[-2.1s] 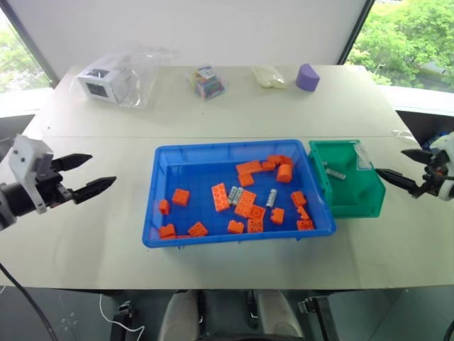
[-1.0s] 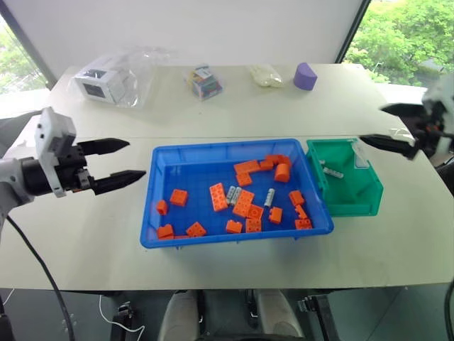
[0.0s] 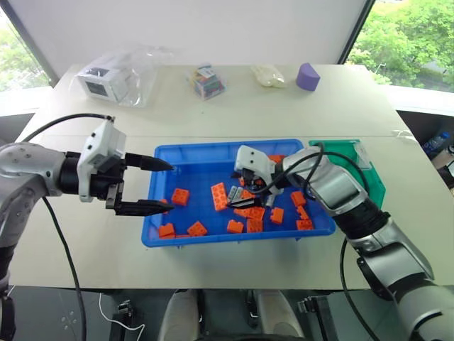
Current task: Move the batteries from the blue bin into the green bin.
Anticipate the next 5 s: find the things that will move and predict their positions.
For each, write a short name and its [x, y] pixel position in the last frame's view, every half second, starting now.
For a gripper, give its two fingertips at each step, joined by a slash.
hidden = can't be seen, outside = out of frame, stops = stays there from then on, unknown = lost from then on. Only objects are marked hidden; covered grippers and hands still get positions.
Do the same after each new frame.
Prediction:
grey battery: [231, 195] [226, 206] [221, 213] [219, 212] [214, 213] [216, 213] [216, 207] [217, 197] [240, 188] [236, 188] [224, 191]
grey battery: [237, 197] [233, 204] [230, 209] [231, 209] [226, 210] [223, 210] [223, 204] [226, 195] [249, 187] [244, 188] [231, 190]
long orange brick: [219, 197] [207, 196] [191, 193] [175, 186] [170, 182] stops
square orange brick: [180, 197] [178, 196] [176, 196] stops
left gripper: [174, 168]/[175, 207] [173, 164]/[175, 202] [173, 160]/[176, 197] [176, 156]/[179, 193] [179, 170]/[181, 208] [176, 180]/[177, 219] [175, 180]/[176, 218] [175, 177]/[177, 215] [181, 168]/[182, 205] stops
right gripper: [231, 176]/[227, 205] [219, 186]/[215, 204] [202, 193]/[198, 202] [179, 189]/[175, 197] [226, 201]/[234, 229] [214, 194]/[219, 222] [213, 190]/[218, 217] [213, 185]/[216, 208] [239, 177]/[238, 198] [235, 177]/[233, 198] [222, 178]/[221, 202]

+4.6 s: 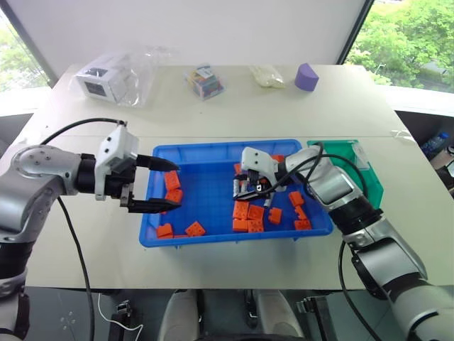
grey battery: [236, 188] [221, 191] [205, 194] [203, 196] [202, 198] [203, 196] [206, 194] [208, 191] [207, 192] [250, 174] [323, 141]
grey battery: [244, 188] [228, 191] [212, 194] [210, 196] [212, 198] [212, 199] [214, 201] [215, 202] [217, 202] [222, 202] [225, 202]
left gripper: [180, 168]/[182, 205] [179, 167]/[181, 204] [178, 166]/[181, 203] [177, 166]/[181, 203] [177, 166]/[182, 203] [177, 167]/[181, 204] [177, 168]/[180, 204] [177, 168]/[180, 205] [177, 167]/[181, 203] [180, 166]/[184, 202] [186, 165]/[189, 200]
right gripper: [234, 177]/[233, 198] [220, 179]/[218, 203] [205, 181]/[202, 208] [201, 184]/[199, 209] [202, 189]/[201, 209] [205, 187]/[202, 208] [210, 184]/[206, 207] [215, 182]/[209, 206] [208, 181]/[202, 203] [251, 165]/[243, 185] [324, 132]/[309, 150]

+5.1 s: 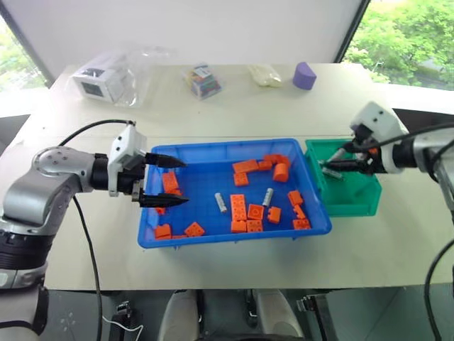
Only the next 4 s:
grey battery: [334, 158] hidden hidden hidden [340, 182] [340, 182] hidden hidden hidden
grey battery: [221, 202] [221, 202] [223, 202] [242, 171] [283, 158] [330, 167] hidden hidden [335, 169]
grey battery: [267, 198] [267, 198] [270, 198] [272, 199] [271, 198] [268, 198] [268, 197] [263, 190] [273, 161]
grey battery: [332, 173] [330, 180] hidden hidden hidden [330, 183] [333, 183] stops
left gripper: [187, 165]/[189, 199] [185, 165]/[188, 200] [178, 168]/[182, 204] [181, 165]/[185, 201] [186, 163]/[189, 198] [191, 163]/[193, 198] [188, 165]/[191, 200] [183, 163]/[188, 199] [182, 164]/[189, 198]
right gripper: [341, 147]/[323, 165] [272, 151]/[259, 177] [222, 181]/[213, 208] [245, 162]/[239, 177] [296, 150]/[287, 162] [323, 156]/[316, 176] [269, 171]/[275, 193] [264, 176]/[265, 190] [277, 157]/[274, 166]

